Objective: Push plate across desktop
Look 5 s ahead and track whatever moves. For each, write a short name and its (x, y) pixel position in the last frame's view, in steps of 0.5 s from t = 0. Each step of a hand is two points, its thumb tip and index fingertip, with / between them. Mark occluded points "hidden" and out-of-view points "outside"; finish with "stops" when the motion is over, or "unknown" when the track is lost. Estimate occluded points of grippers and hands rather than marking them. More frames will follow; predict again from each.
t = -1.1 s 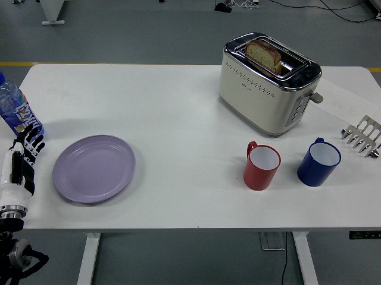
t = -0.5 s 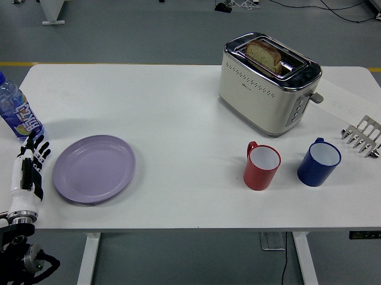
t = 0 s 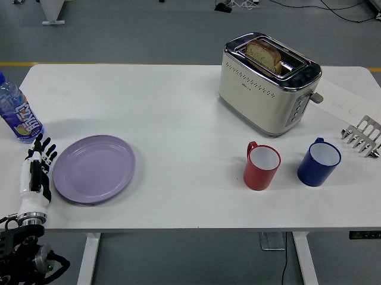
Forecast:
purple plate: (94, 169) (94, 169) (99, 168) (106, 167) (126, 163) (139, 163) (156, 167) (173, 175) (187, 183) (192, 186) (192, 186)
black and white robot hand: (30, 151)/(41, 134) (33, 152)/(44, 135) (41, 151)/(52, 134) (52, 148)/(64, 132) (73, 141)/(85, 126) (86, 137)/(99, 122) (107, 140)/(121, 126) (123, 142)/(138, 129) (138, 146)/(154, 133) (136, 138)/(152, 125) (112, 125)/(128, 117)

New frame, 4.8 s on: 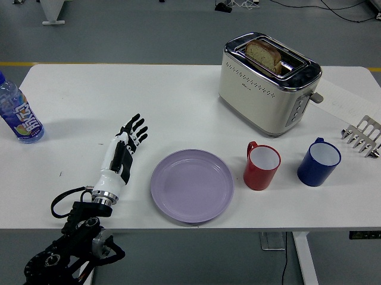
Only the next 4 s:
black and white robot hand: (123, 128)/(139, 115) (95, 120)/(113, 120) (62, 123)/(81, 125) (42, 127)/(63, 128) (14, 119)/(35, 118) (1, 117)/(23, 116) (0, 118)/(20, 116) (0, 121)/(18, 116) (0, 128)/(15, 120)

